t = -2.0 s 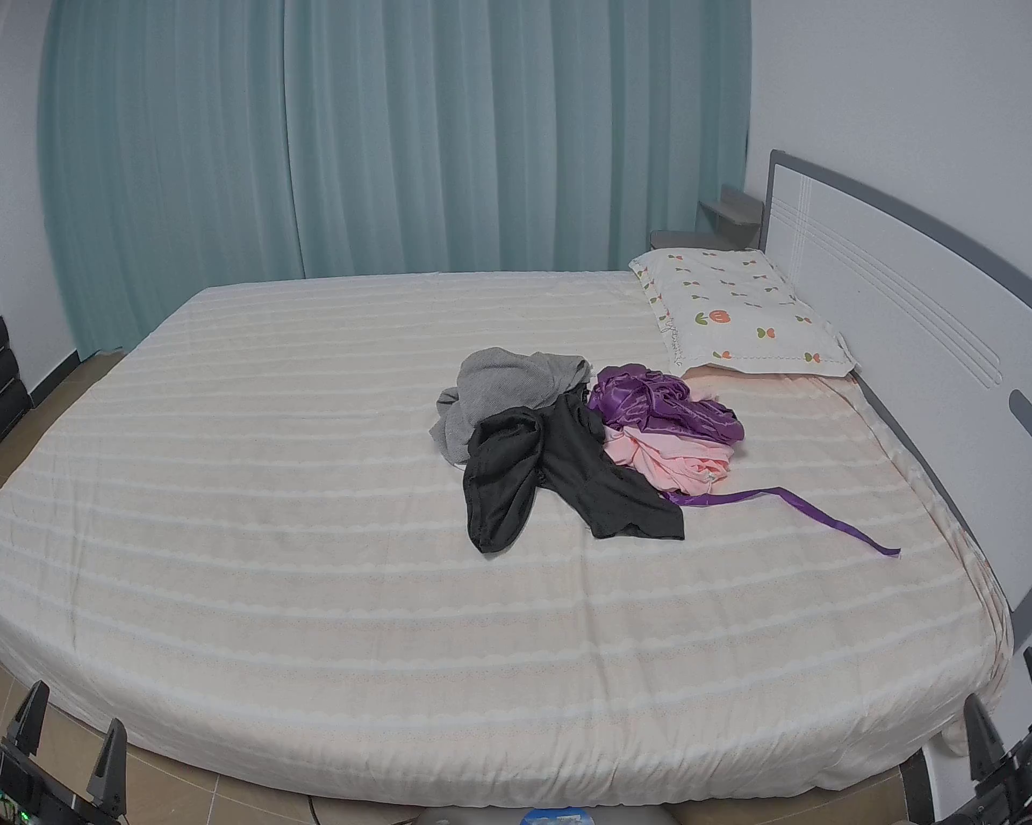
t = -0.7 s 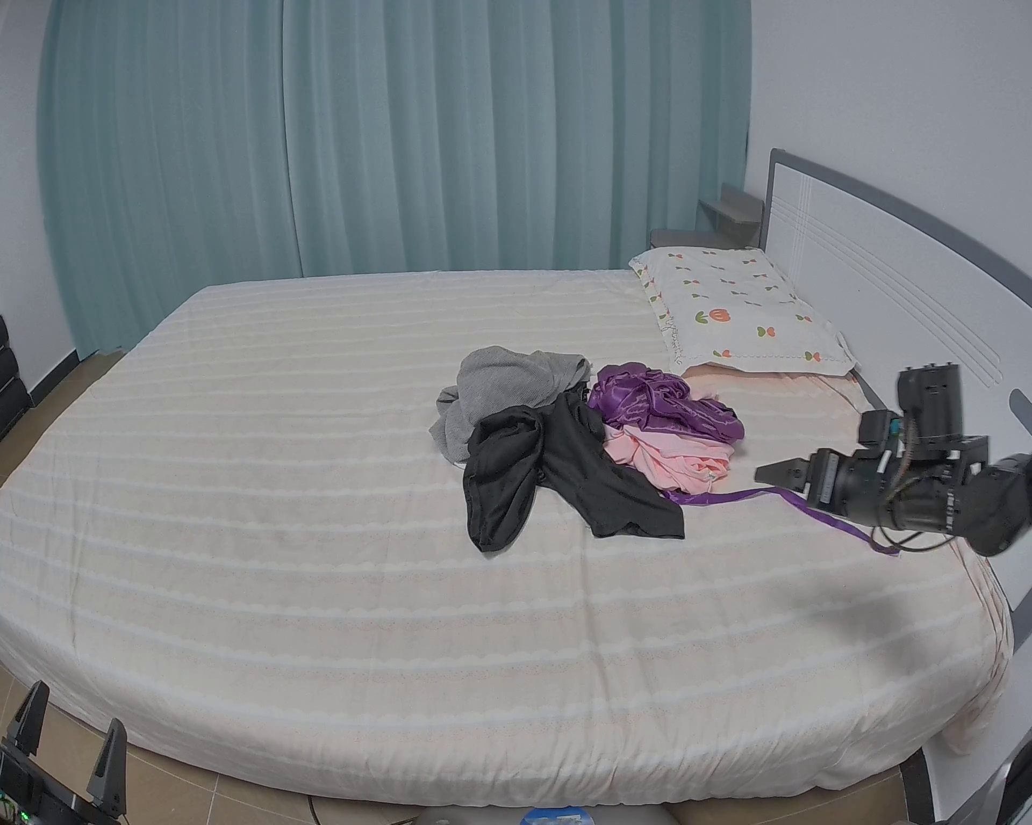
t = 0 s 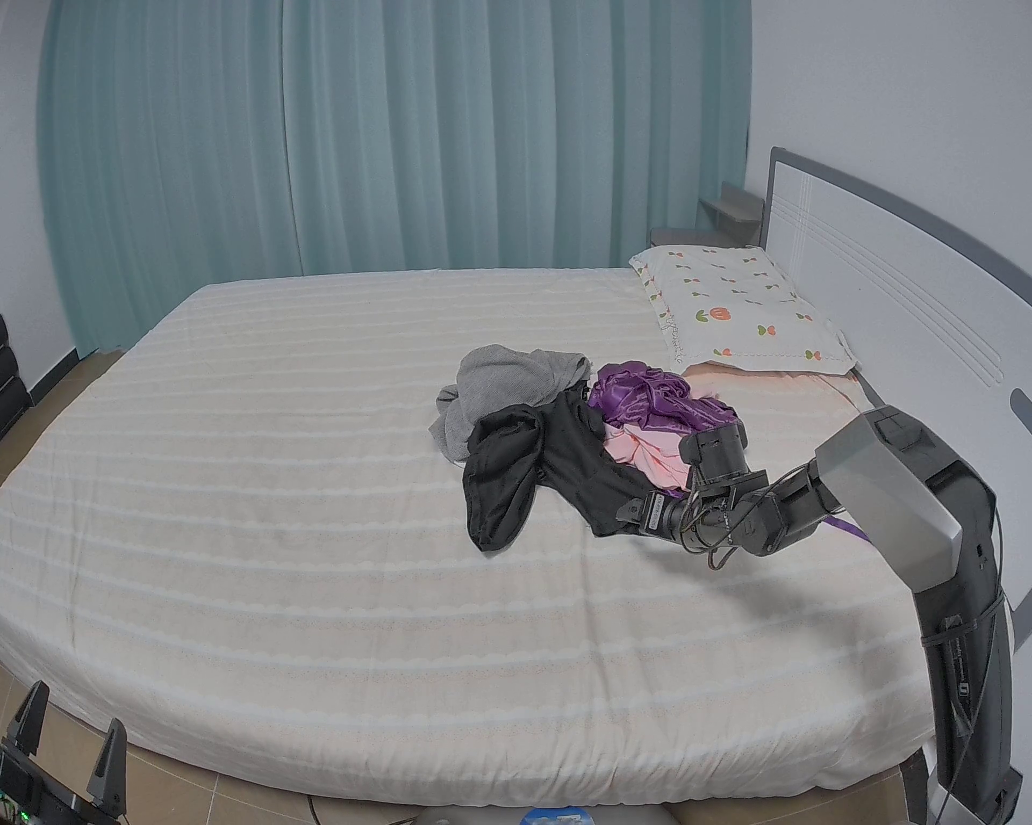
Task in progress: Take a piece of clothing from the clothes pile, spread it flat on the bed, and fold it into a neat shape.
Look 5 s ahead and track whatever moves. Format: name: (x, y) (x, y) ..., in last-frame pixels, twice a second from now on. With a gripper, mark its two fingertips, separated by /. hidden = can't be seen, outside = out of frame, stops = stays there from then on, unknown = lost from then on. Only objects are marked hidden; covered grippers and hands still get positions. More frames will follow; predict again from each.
black T-shirt: (560, 466) (560, 466) (559, 466) (558, 467) (565, 476) (582, 497) (590, 511) (594, 510) (596, 506) stops
robot's left gripper: (47, 686)/(119, 723) (47, 686)/(119, 723) (47, 686)/(119, 723) (47, 686)/(119, 723) (47, 686)/(119, 723) (49, 685)/(123, 727) (22, 650)/(83, 698) (126, 620)/(188, 666) (283, 611)/(356, 642) (407, 610)/(483, 630) (456, 575)/(526, 587)
robot's right gripper: (624, 516)/(682, 534) (629, 512)/(685, 530) (636, 517)/(657, 526) (632, 513)/(636, 515) (635, 539)/(639, 542) (649, 473)/(653, 476) (673, 367)/(676, 372) (678, 333)/(680, 338) (679, 324)/(681, 329) (680, 314)/(683, 319) (682, 308)/(685, 313)

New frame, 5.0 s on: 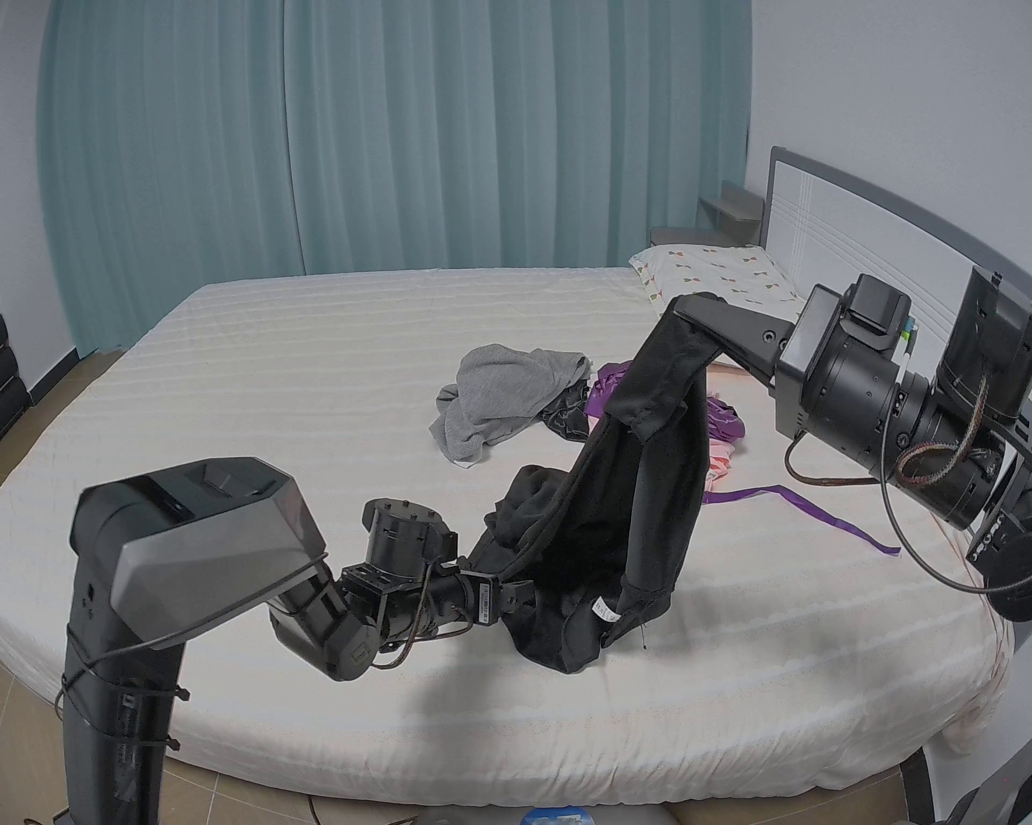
black T-shirt: (598, 501) (605, 508) (613, 518) (602, 483) (581, 547) (567, 553) (553, 537) (555, 537) (582, 527) (593, 530) (600, 537)
robot's left gripper: (456, 575)/(526, 587) (485, 582)/(488, 583) (438, 512)/(441, 511) (366, 377)/(370, 374) (371, 467)/(374, 463) (385, 524)/(388, 521) (379, 528)/(382, 525) (368, 513)/(371, 510) (360, 498)/(363, 495) (357, 492)/(360, 488) (349, 483)/(351, 479)
robot's right gripper: (682, 308)/(685, 313) (691, 313)/(693, 318) (723, 315)/(725, 320) (758, 235)/(760, 240) (687, 404)/(690, 407) (681, 446)/(684, 450) (687, 451)/(689, 455) (690, 450)/(693, 454) (709, 431)/(712, 435) (714, 422)/(718, 425) (715, 420)/(719, 423)

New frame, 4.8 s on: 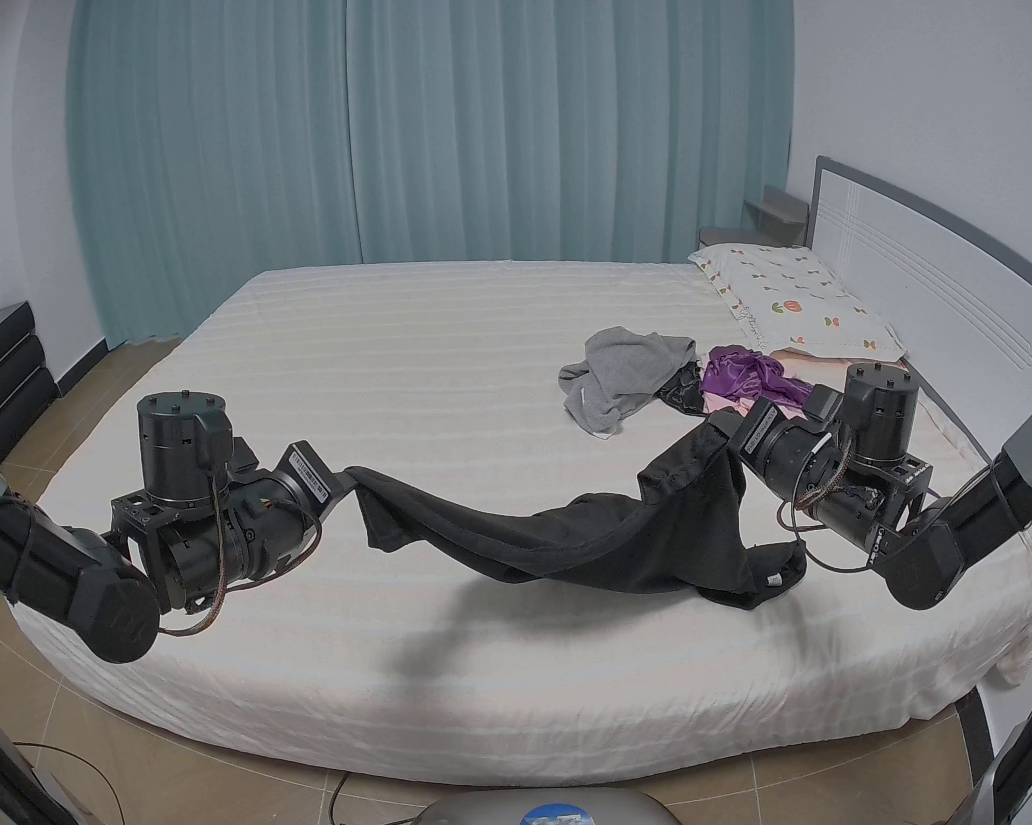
black T-shirt: (598, 533) (601, 543) (606, 546) (612, 556) (599, 556) (584, 507) (577, 430) (582, 480) (580, 558) (575, 592) (571, 619)
robot's left gripper: (351, 485)/(354, 481) (346, 481)/(349, 477) (345, 482)/(348, 478) (354, 495)/(357, 491) (339, 520)/(343, 517) (283, 441)/(286, 437) (298, 303)/(301, 298) (369, 335)/(372, 331) (408, 404)/(411, 401) (399, 471)/(423, 447) (350, 490)/(392, 440)
robot's right gripper: (715, 420)/(719, 424) (715, 418)/(719, 422) (715, 419)/(718, 423) (719, 419)/(722, 423) (773, 449)/(776, 452) (885, 300)/(887, 305) (873, 188)/(876, 193) (806, 243)/(809, 248) (751, 336)/(755, 340) (717, 430)/(732, 442) (729, 421)/(767, 461)

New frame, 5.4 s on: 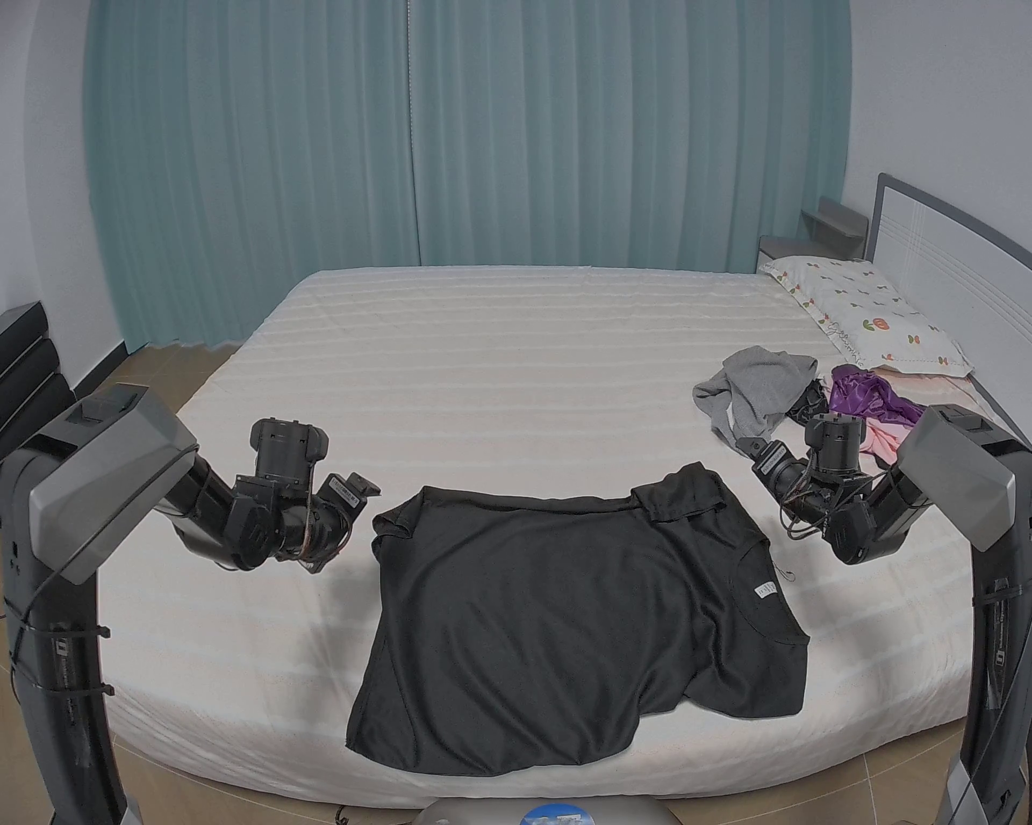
black T-shirt: (571, 619) (571, 619) (552, 621) (526, 624) (526, 646) stops
robot's left gripper: (336, 550)/(376, 494) (335, 581)/(369, 517) (341, 590)/(377, 526) (338, 585)/(369, 518) (335, 586)/(366, 519) (334, 589)/(364, 523) (332, 591)/(362, 524) (324, 587)/(353, 520) stops
robot's right gripper: (740, 446)/(775, 490) (731, 482)/(765, 530) (720, 485)/(755, 532) (697, 487)/(734, 533) (663, 499)/(704, 543) (640, 500)/(684, 543) (625, 482)/(669, 524) (637, 404)/(672, 449) (622, 483)/(663, 526) (617, 499)/(662, 542) (613, 467)/(654, 509)

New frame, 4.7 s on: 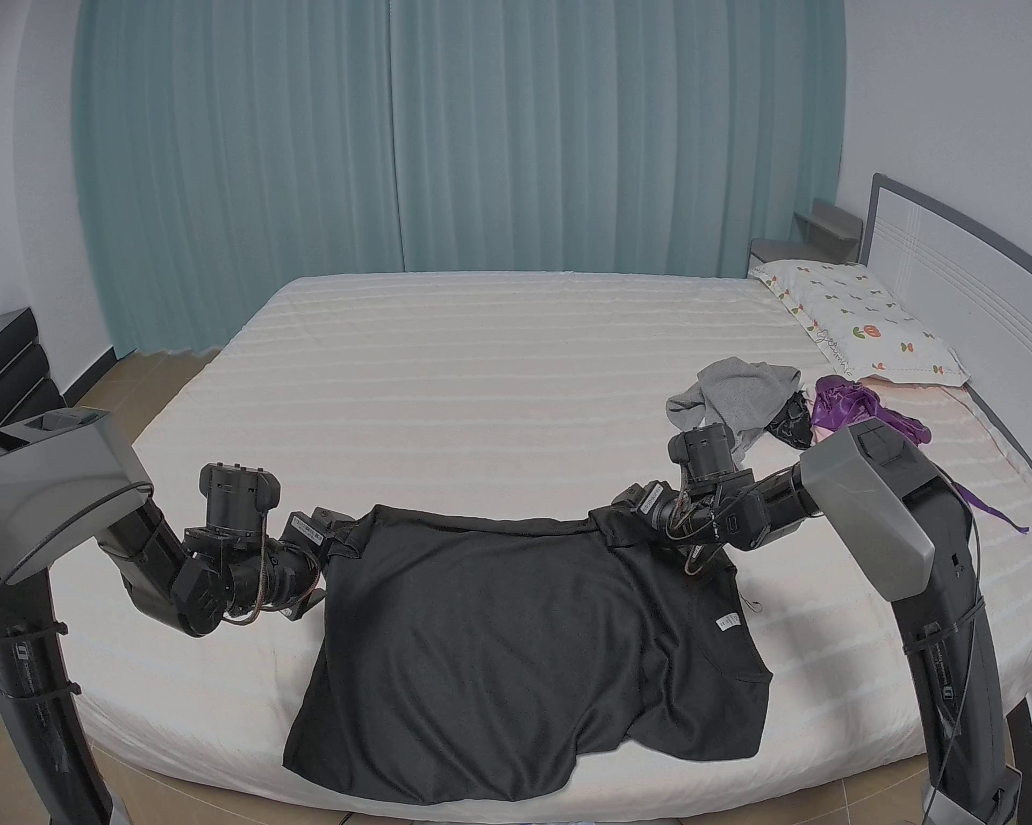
black T-shirt: (526, 646) (527, 641) (527, 638) (527, 638) (527, 638) (527, 638) (527, 638) (526, 638) (524, 636) (517, 628) (517, 625)
robot's left gripper: (324, 592)/(352, 525) (323, 592)/(351, 527) (323, 590)/(351, 524) (325, 574)/(353, 509) (330, 531)/(367, 479) (346, 550)/(389, 505) (331, 551)/(373, 506) (340, 531)/(351, 519) (331, 500)/(333, 497) (319, 462)/(321, 459) (319, 469)/(321, 466)
robot's right gripper: (617, 505)/(663, 547) (619, 404)/(655, 446) (644, 429)/(683, 466) (656, 465)/(696, 502) (673, 464)/(710, 505) (676, 465)/(714, 506) (703, 473)/(737, 519) (703, 476)/(735, 525) (705, 476)/(737, 524) (701, 470)/(733, 517) (676, 476)/(717, 509)

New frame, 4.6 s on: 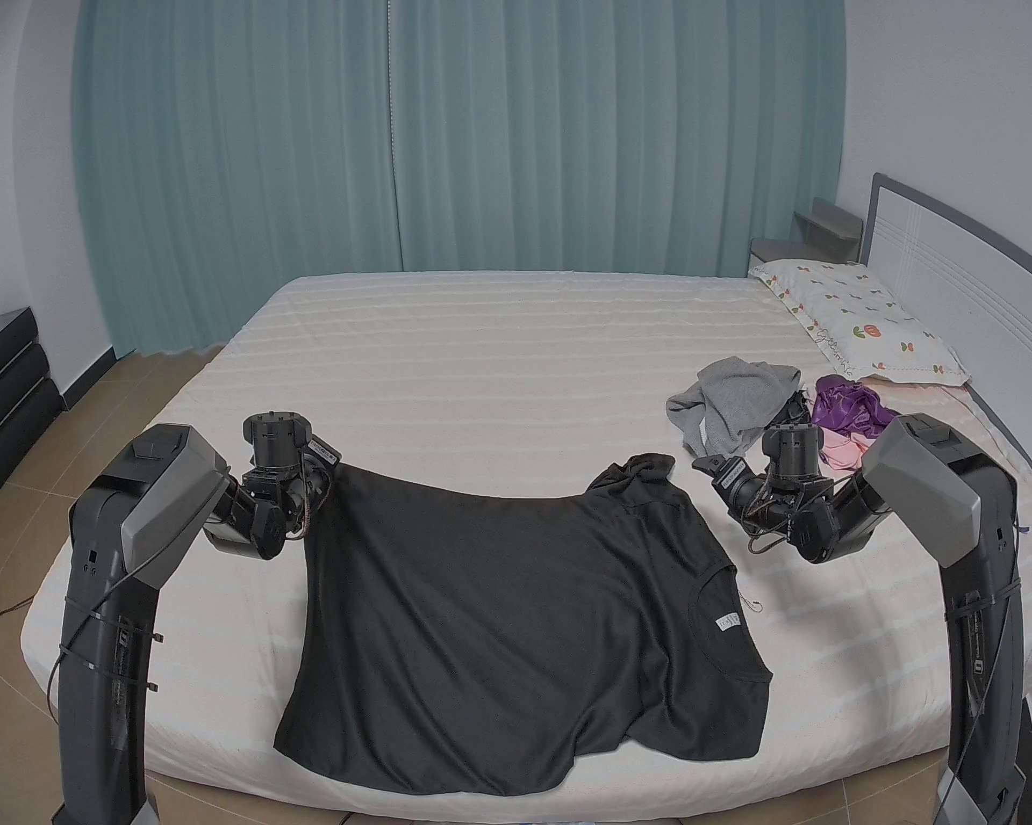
black T-shirt: (516, 627) (517, 624) (519, 621) (520, 620) (518, 624) (518, 624) (518, 601) (516, 596) (518, 609) (518, 609) (519, 594)
robot's left gripper: (319, 464)/(320, 461) (319, 470)/(321, 467) (318, 472)/(320, 470) (311, 468)/(312, 465) (312, 471)/(313, 468) (312, 475)/(314, 472) (304, 450)/(306, 447) (308, 455)/(310, 452) (301, 486)/(329, 439) (293, 500)/(321, 450) (284, 562)/(315, 506)
robot's right gripper: (698, 467)/(731, 512) (670, 482)/(710, 513) (703, 501)/(705, 503) (732, 499)/(734, 501) (692, 474)/(729, 507) (695, 483)/(702, 487) (714, 423)/(716, 425) (708, 436)/(710, 437) (686, 437)/(725, 466) (705, 474)/(741, 509) (740, 539)/(780, 578)

